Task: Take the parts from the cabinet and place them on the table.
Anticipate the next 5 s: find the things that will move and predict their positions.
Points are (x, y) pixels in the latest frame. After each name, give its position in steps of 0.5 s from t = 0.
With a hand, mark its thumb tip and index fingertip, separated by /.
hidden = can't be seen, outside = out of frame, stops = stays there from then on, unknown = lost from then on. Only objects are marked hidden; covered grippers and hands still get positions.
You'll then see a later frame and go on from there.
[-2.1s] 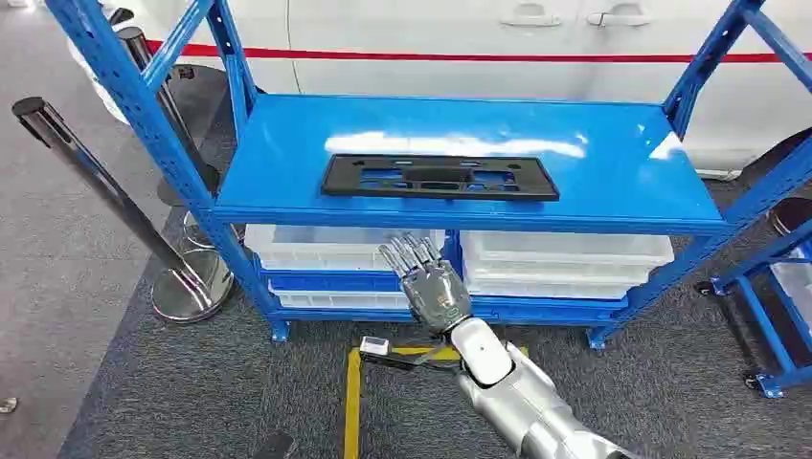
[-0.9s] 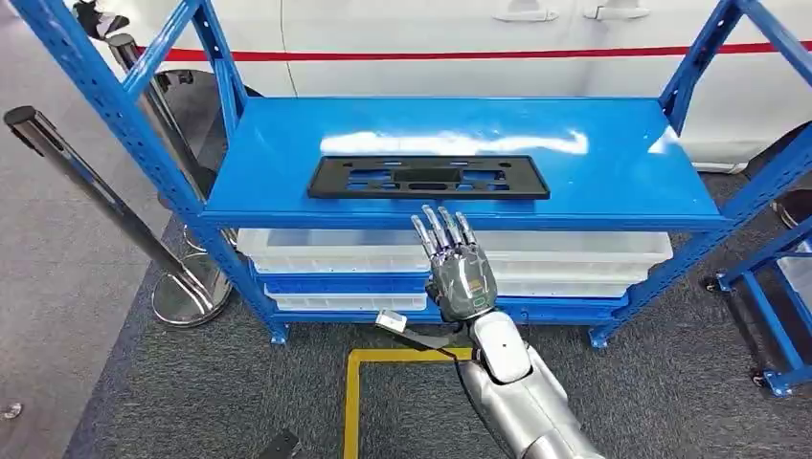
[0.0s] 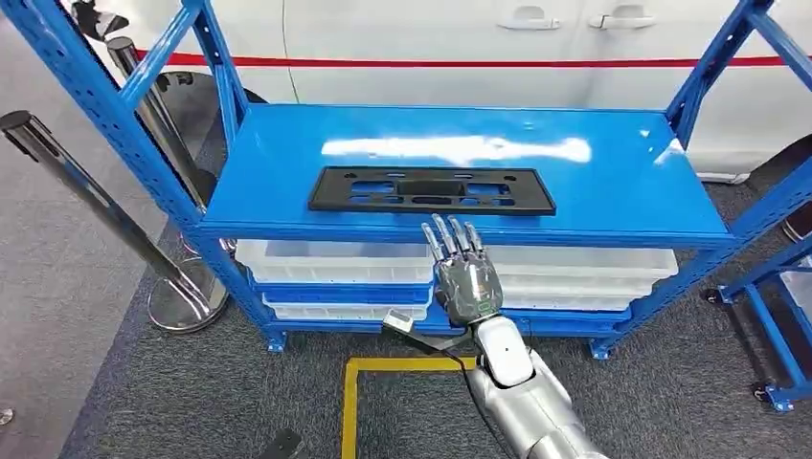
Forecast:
black plastic license plate holder: (431, 189) (417, 201) (418, 214) (413, 227) (418, 240) (415, 249) (416, 254) (426, 244) (429, 240) (415, 218) (401, 196)
right robot hand: (438, 293)/(424, 224) (446, 289)/(435, 220) (452, 287)/(444, 219) (455, 288)/(448, 218) (456, 287)/(446, 221) (459, 283)/(447, 228) (461, 279)/(450, 235) (465, 271)/(460, 245) (476, 269)/(464, 245) (489, 263)/(479, 230) (502, 257)/(494, 215)

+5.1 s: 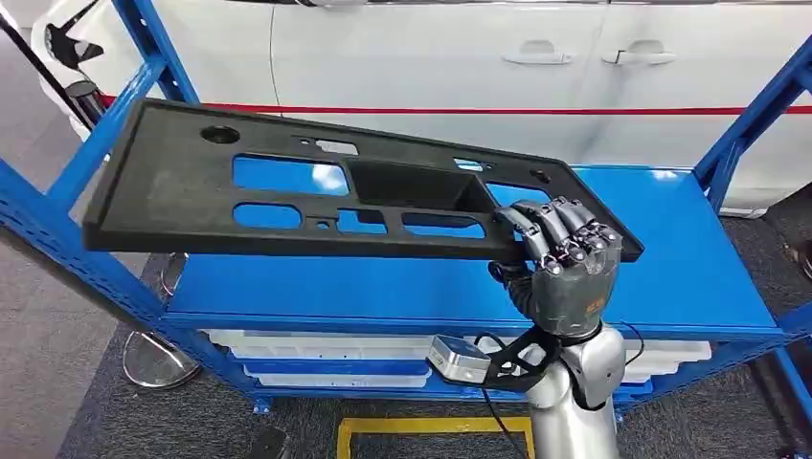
black plastic license plate holder: (398, 191) (373, 202) (341, 219) (251, 310) (227, 353) (236, 327) (252, 295) (260, 277) (258, 262) stops
right robot hand: (505, 256)/(497, 212) (493, 265)/(482, 217) (483, 276)/(471, 226) (408, 330)/(387, 289) (383, 361)/(356, 324) (388, 343)/(362, 304) (397, 319)/(373, 279) (400, 307)/(377, 266) (400, 297)/(378, 253) stops

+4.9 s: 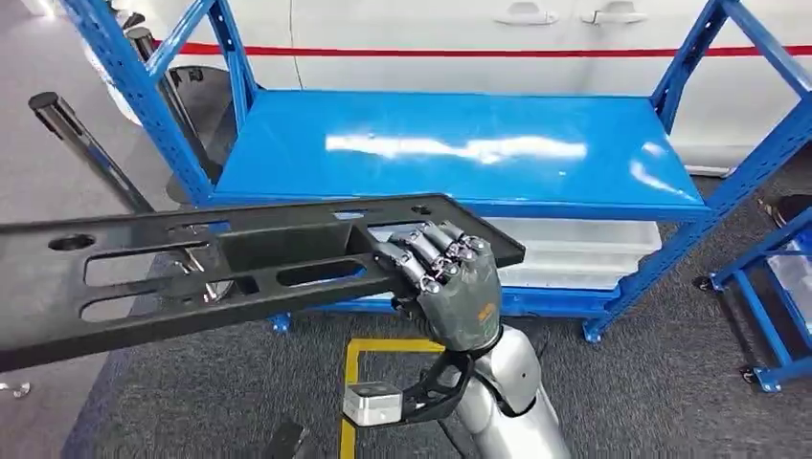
robot's right hand: (436, 256) (434, 256) (432, 256) (430, 256) (426, 256) (423, 257) (418, 253) (415, 252) (415, 253) (419, 260) (421, 263)

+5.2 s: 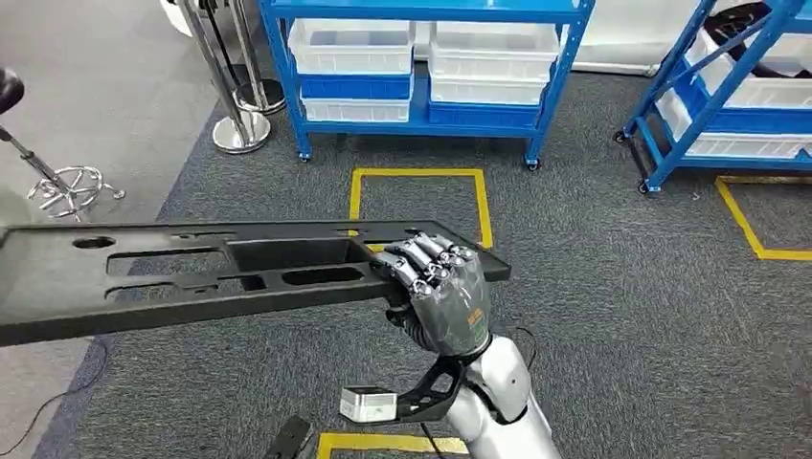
black plastic license plate holder: (258, 264) (250, 287) (245, 290) (241, 289) (240, 292) (247, 292) (254, 292) (256, 287) stops
right robot hand: (395, 304)/(376, 257) (387, 314)/(362, 271) (384, 312)/(357, 270) (383, 309)/(355, 267) (386, 313)/(357, 272) (393, 314)/(365, 273) (398, 314)/(372, 274) (400, 311)/(373, 270) (403, 308)/(375, 266) stops

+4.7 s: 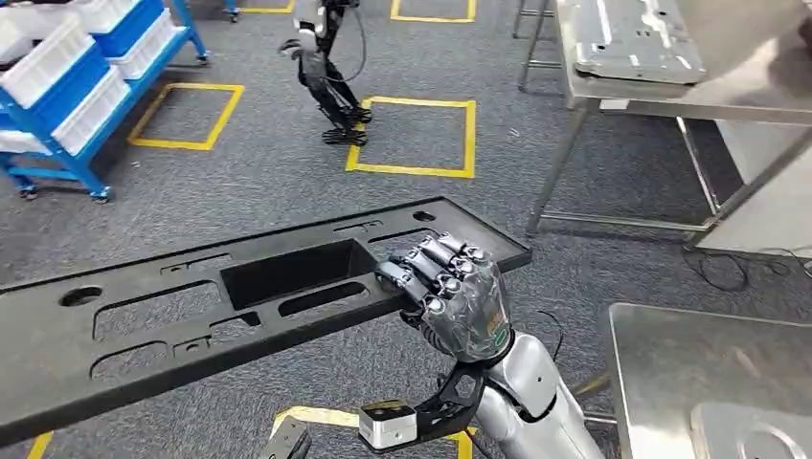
black plastic license plate holder: (259, 285) (261, 284) (263, 273) (265, 273) (266, 269) (266, 271) (268, 274) (267, 272) (269, 269) (268, 270) (323, 224)
right robot hand: (405, 308)/(378, 268) (407, 308)/(382, 266) (409, 302)/(384, 260) (411, 302)/(388, 259) (412, 298)/(390, 255) (411, 299)/(388, 256) (410, 301)/(387, 259) (410, 299)/(385, 257) (411, 296)/(387, 253) (410, 295)/(386, 251) (436, 255)/(418, 214)

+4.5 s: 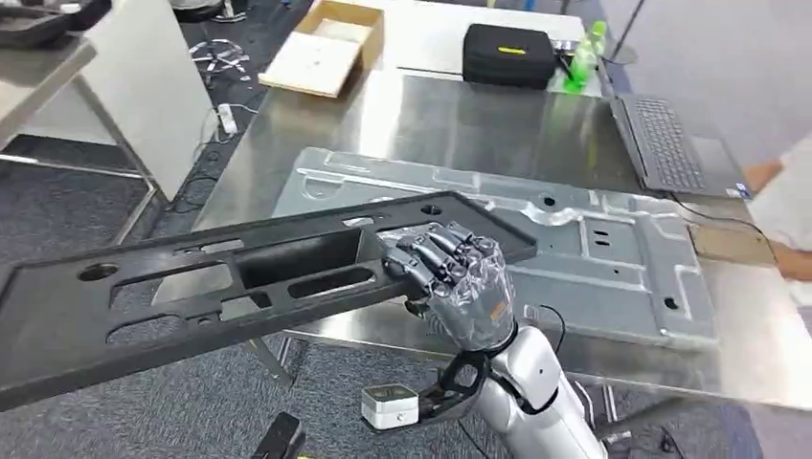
black plastic license plate holder: (268, 270) (323, 224) (378, 177) (419, 200) (459, 222) (442, 254) (443, 260) (438, 259) (478, 268) (516, 285) (568, 307)
right robot hand: (410, 295)/(386, 251) (436, 255)/(418, 214) (462, 214)/(450, 177) (474, 208)/(471, 152) (487, 202)/(492, 127) (507, 202)/(526, 119) (484, 221)/(508, 135) (381, 298)/(384, 203) (346, 344)/(334, 235) (337, 360)/(319, 250) (328, 365)/(309, 257)

